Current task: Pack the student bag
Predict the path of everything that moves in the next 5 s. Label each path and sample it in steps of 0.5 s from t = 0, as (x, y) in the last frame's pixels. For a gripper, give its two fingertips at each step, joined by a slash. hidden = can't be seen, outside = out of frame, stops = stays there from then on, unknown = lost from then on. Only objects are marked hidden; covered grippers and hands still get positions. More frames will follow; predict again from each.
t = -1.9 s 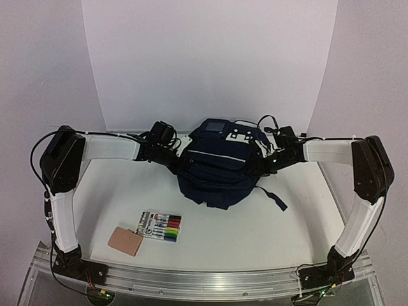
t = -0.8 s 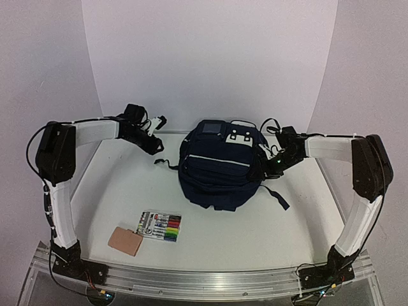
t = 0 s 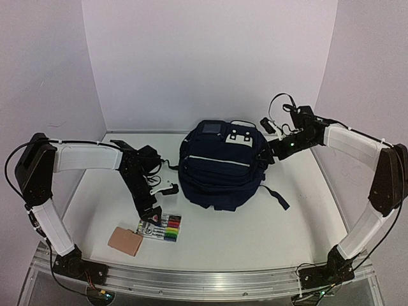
pack of colored markers: (159, 226) (173, 224) (195, 221) (200, 220) (202, 220) (203, 221) (206, 218) (209, 215) (209, 214) (208, 212) (204, 202)
robot's left gripper: (151, 207)/(159, 224) (170, 216)/(176, 227) (202, 208)/(214, 215) (176, 212)/(196, 210) (176, 220)/(189, 214) (174, 216)/(190, 208) (183, 233)/(201, 227) (188, 218)/(202, 210) (184, 217)/(198, 208) (193, 219)/(206, 210) (194, 217)/(208, 207)
robot's right gripper: (253, 159)/(266, 154) (256, 186)/(268, 188) (255, 186)/(267, 191) (236, 200)/(248, 204) (227, 210)/(237, 214) (219, 201)/(229, 201) (223, 191)/(232, 188) (217, 213)/(225, 211) (217, 207)/(228, 202) (217, 212)/(223, 211) (223, 209)/(224, 209)

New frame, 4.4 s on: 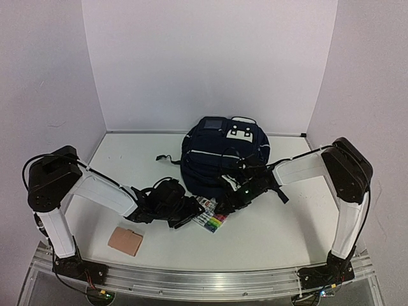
navy backpack: (224, 159) (225, 158) (226, 157) (226, 156) (226, 156) (226, 156) (225, 157) (221, 163) (215, 169) stops
pack of colored markers: (208, 214) (204, 204) (200, 194) (193, 184) (181, 179) (177, 180) (179, 181) (186, 174) (192, 165) (194, 162) (193, 167)
robot's left gripper: (190, 218)/(203, 210) (196, 216)/(209, 207) (185, 209)/(200, 197) (197, 185)/(198, 184) (181, 181)/(182, 179) (178, 185)/(180, 184) (180, 184)/(181, 182) (180, 172)/(182, 170) (201, 163)/(201, 160) (200, 165)/(203, 151) (195, 173)/(198, 167)
robot's right gripper: (215, 212)/(224, 210) (224, 210)/(225, 210) (219, 197)/(220, 197) (213, 183)/(216, 184) (221, 153)/(232, 141) (229, 164)/(233, 153) (224, 148)/(224, 148) (202, 145)/(202, 145) stops

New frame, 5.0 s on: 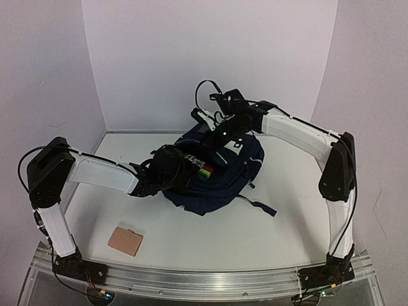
navy backpack: (214, 170) (213, 170) (213, 171) (220, 171) (226, 172) stops
pack of colored markers: (193, 167) (193, 161) (194, 159) (206, 161) hidden hidden hidden hidden hidden hidden hidden
robot's left gripper: (196, 173)/(197, 168) (196, 166)/(201, 152) (189, 178)/(194, 169) (203, 171)/(208, 164) (165, 165)/(184, 149) (168, 163)/(184, 156) (174, 167)/(183, 173) (176, 168)/(182, 176) (186, 160)/(191, 168) (189, 169)/(191, 173) (189, 179)/(189, 180)
robot's right gripper: (200, 147)/(200, 147) (200, 146)/(200, 146) (200, 148)/(200, 148) (214, 151)/(214, 151) (233, 174)/(235, 171) (229, 167)/(233, 158) (236, 166)/(242, 157) (258, 171)/(266, 169) (261, 177)/(268, 180) (259, 185)/(265, 189) (256, 186)/(260, 189)

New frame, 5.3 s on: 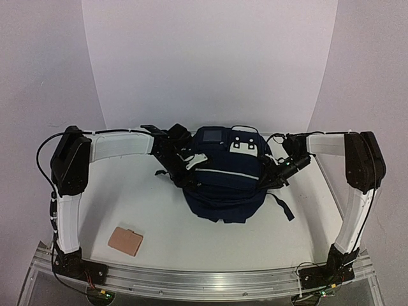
navy backpack: (226, 173) (221, 172) (216, 171) (214, 170) stops
robot's left gripper: (196, 190)/(196, 190) (218, 190)/(218, 190) (210, 186)/(211, 186) (225, 190)/(225, 190) (232, 188)/(237, 189) (228, 175)/(239, 178) (209, 158)/(223, 159) (206, 159)/(220, 162) (202, 166)/(213, 175) (211, 176)/(215, 191) (216, 179)/(216, 180)
robot's right gripper: (257, 187)/(259, 189) (248, 186)/(249, 187) (237, 172)/(243, 177) (238, 178)/(240, 179) (236, 170)/(240, 174) (246, 164)/(253, 165) (240, 188)/(246, 185) (236, 188)/(240, 186) (237, 185)/(237, 185) (239, 185)/(239, 185) (249, 181)/(250, 181)

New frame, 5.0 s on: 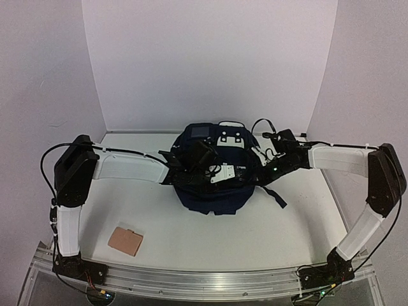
navy backpack: (215, 167) (210, 169) (208, 170) (208, 171) (205, 176) (199, 175) (199, 175) (199, 178) (199, 180) stops
robot's left gripper: (216, 179)/(216, 180) (209, 180)/(209, 181) (186, 174)/(197, 193) (155, 188)/(181, 187) (151, 187)/(171, 177) (151, 154)/(171, 146) (144, 171)/(165, 162) (157, 183)/(173, 174) (162, 151)/(183, 149) (217, 172)/(236, 181) (206, 172)/(221, 182)
robot's right gripper: (248, 181)/(248, 181) (252, 170)/(252, 170) (244, 136)/(256, 133) (228, 126)/(242, 125) (237, 146)/(244, 148) (241, 177)/(250, 180) (246, 134)/(258, 134) (243, 160)/(249, 162) (245, 183)/(250, 186) stops

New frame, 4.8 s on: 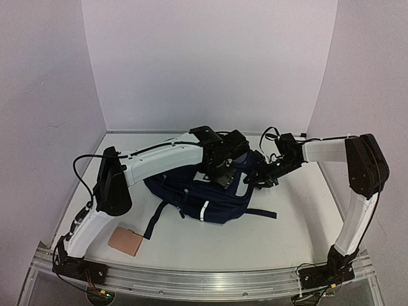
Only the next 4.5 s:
navy backpack: (200, 181) (200, 181) (199, 177) (199, 172) stops
pink wallet: (126, 241) (126, 241) (126, 241) (126, 241) (126, 241) (126, 241) (126, 241) (137, 232) (164, 220) (170, 217)
robot's left gripper: (208, 172)/(225, 183) (207, 174)/(209, 175) (179, 163)/(180, 163) (170, 171)/(184, 166) (147, 176)/(170, 164) (110, 239)/(137, 226) (116, 246)/(141, 233) (132, 232)/(158, 229) (162, 212)/(188, 217) (155, 217)/(182, 212)
robot's right gripper: (245, 182)/(249, 185) (247, 183)/(247, 183) (246, 177)/(247, 178) (249, 167)/(249, 168) (249, 158)/(261, 161) (251, 149)/(265, 152) (251, 151)/(265, 154) stops

